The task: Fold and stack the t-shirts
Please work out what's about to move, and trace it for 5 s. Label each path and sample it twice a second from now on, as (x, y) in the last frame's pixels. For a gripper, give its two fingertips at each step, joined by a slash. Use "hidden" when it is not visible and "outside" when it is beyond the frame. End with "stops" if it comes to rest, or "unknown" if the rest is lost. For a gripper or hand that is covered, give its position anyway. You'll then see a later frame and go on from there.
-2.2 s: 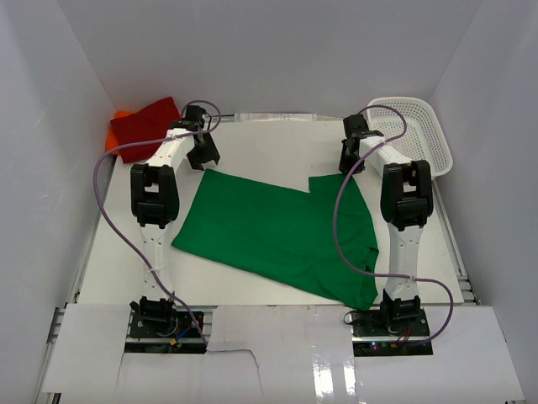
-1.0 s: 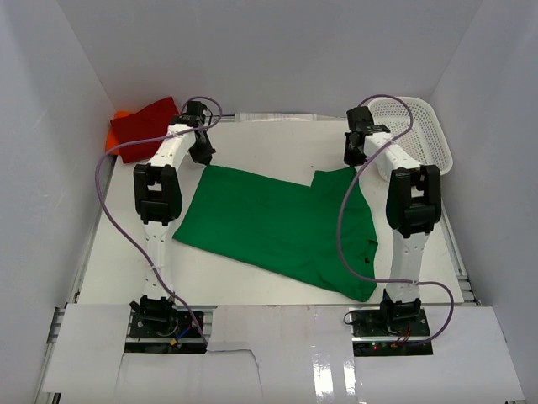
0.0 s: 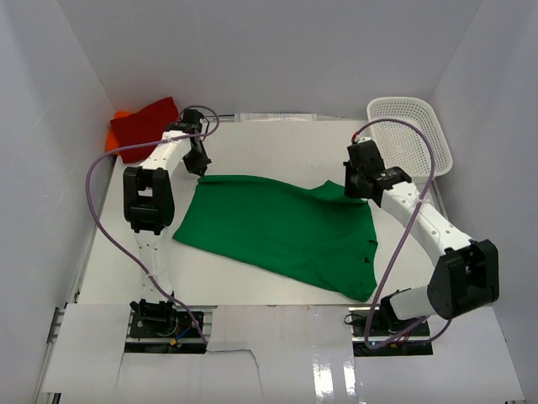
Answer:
green t-shirt: (281, 234) (279, 238) (276, 243) (276, 243) (276, 243) (276, 242) (277, 239) (257, 217) (253, 213) (251, 210) (249, 208)
robot's left gripper: (202, 174)/(202, 174) (198, 175)/(198, 175) (195, 191)/(195, 191) (171, 208)/(193, 198) (192, 177)/(211, 168) (208, 192)/(226, 185) (207, 214)/(223, 206) (199, 241)/(217, 230) (232, 266)/(251, 258) (259, 222)/(280, 213) (218, 202)/(238, 190)
robot's right gripper: (350, 190)/(351, 190) (347, 214)/(348, 214) (334, 245)/(335, 245) (327, 257)/(352, 256) (346, 242)/(352, 242) (348, 253)/(349, 254) (346, 243)/(347, 243) (312, 174)/(313, 174) (291, 155)/(291, 155) (292, 149)/(294, 150) (273, 149)/(281, 150)

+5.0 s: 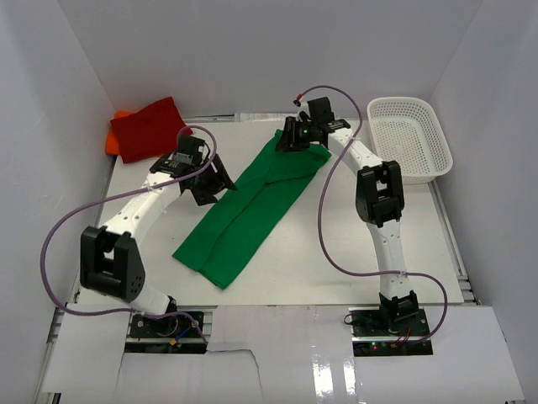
green t-shirt: (250, 208) (247, 211) (245, 213) (244, 219) (251, 218) (250, 218) (248, 218) (250, 203) (270, 198) stops
robot's left gripper: (217, 201)/(237, 189) (226, 199)/(245, 189) (227, 198)/(245, 189) (227, 202)/(246, 193) (228, 204)/(247, 195) (229, 218)/(248, 210) (226, 233)/(246, 226) (234, 249)/(254, 241) (276, 248)/(296, 240) (261, 198)/(281, 186) (231, 170)/(245, 157)
robot's right gripper: (276, 148)/(283, 149) (265, 172)/(275, 171) (271, 173)/(274, 172) (275, 176)/(275, 176) (276, 197)/(286, 194) (281, 193)/(294, 190) (299, 197)/(309, 195) (284, 164)/(294, 163) (282, 150)/(295, 151) (279, 152)/(294, 149) (263, 170)/(276, 164)

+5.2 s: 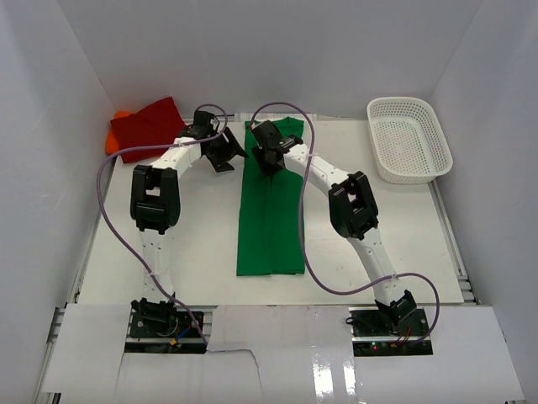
robot's left gripper: (233, 168)/(248, 155) (239, 156)/(253, 144) (248, 165)/(258, 151) (251, 166)/(260, 151) (253, 165)/(265, 151) (251, 165)/(264, 150) (244, 163)/(257, 149) (213, 157)/(233, 144) (206, 269)/(226, 258) (224, 267)/(244, 257) (237, 274)/(252, 266)
robot's right gripper: (268, 172)/(281, 165) (273, 166)/(285, 158) (271, 166)/(283, 158) (274, 164)/(284, 158) (283, 163)/(291, 158) (291, 158)/(300, 154) (304, 170)/(316, 167) (297, 230)/(313, 225) (300, 259)/(314, 256) (299, 262)/(302, 261) (299, 262)/(301, 261)

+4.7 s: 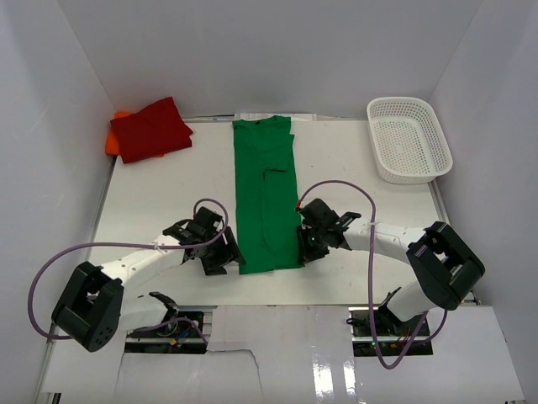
green t-shirt: (267, 195) (267, 195) (267, 190) (266, 175) (266, 168) stops
robot's left gripper: (226, 272)/(245, 262) (241, 272)/(246, 269) (243, 266)/(243, 266) (242, 202)/(242, 202) (241, 176)/(241, 176) (237, 171)/(237, 171) (226, 158)/(248, 145) (215, 217)/(237, 205) (223, 212)/(242, 200) (232, 208)/(247, 199) (238, 213)/(242, 210)
robot's right gripper: (299, 261)/(301, 261) (299, 261)/(301, 261) (298, 255)/(299, 255) (293, 209)/(293, 209) (288, 173)/(289, 173) (288, 166)/(288, 166) (286, 155)/(306, 152) (298, 208)/(314, 206) (291, 203)/(305, 202) (291, 201)/(300, 200) (294, 202)/(298, 201)

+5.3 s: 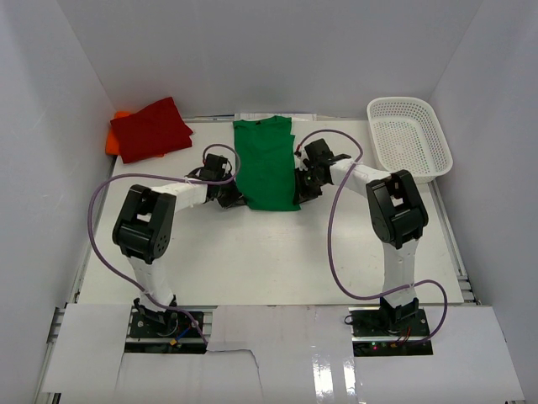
green t-shirt: (266, 164) (274, 192) (278, 208) (279, 192) (280, 188) (281, 185) (281, 185) (281, 185) (258, 172) (209, 144) (167, 128)
robot's left gripper: (244, 203)/(244, 203) (240, 248)/(241, 248) (244, 240)/(244, 240) (247, 183)/(248, 183) (252, 163)/(253, 163) (231, 158)/(253, 146) (230, 195)/(251, 184) (243, 186)/(261, 176) (259, 176)/(260, 175) (203, 131)/(205, 130) (145, 105)/(146, 104)
robot's right gripper: (294, 203)/(295, 203) (303, 243)/(303, 243) (307, 245)/(308, 245) (308, 202)/(309, 202) (307, 174)/(308, 174) (309, 154)/(329, 154) (313, 179)/(333, 178) (311, 179)/(331, 179) (312, 180)/(331, 180) (308, 181)/(328, 181) (300, 186)/(319, 184)

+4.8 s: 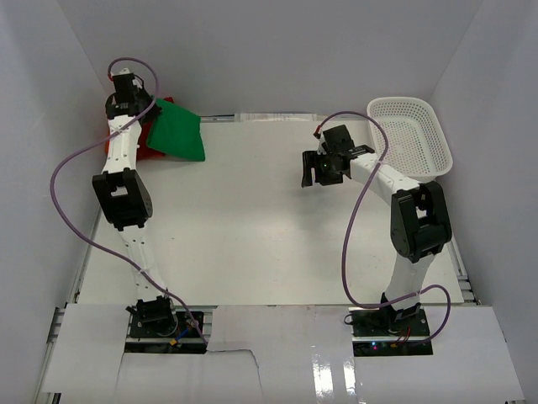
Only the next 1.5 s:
green t-shirt: (175, 130) (152, 125) stops
robot's left gripper: (158, 111)/(159, 110) (126, 111)/(129, 108) (115, 117)/(136, 100) (130, 175)/(154, 158)
robot's right gripper: (303, 184)/(322, 183) (297, 188)/(316, 186) (291, 191)/(311, 187) (296, 182)/(317, 177)

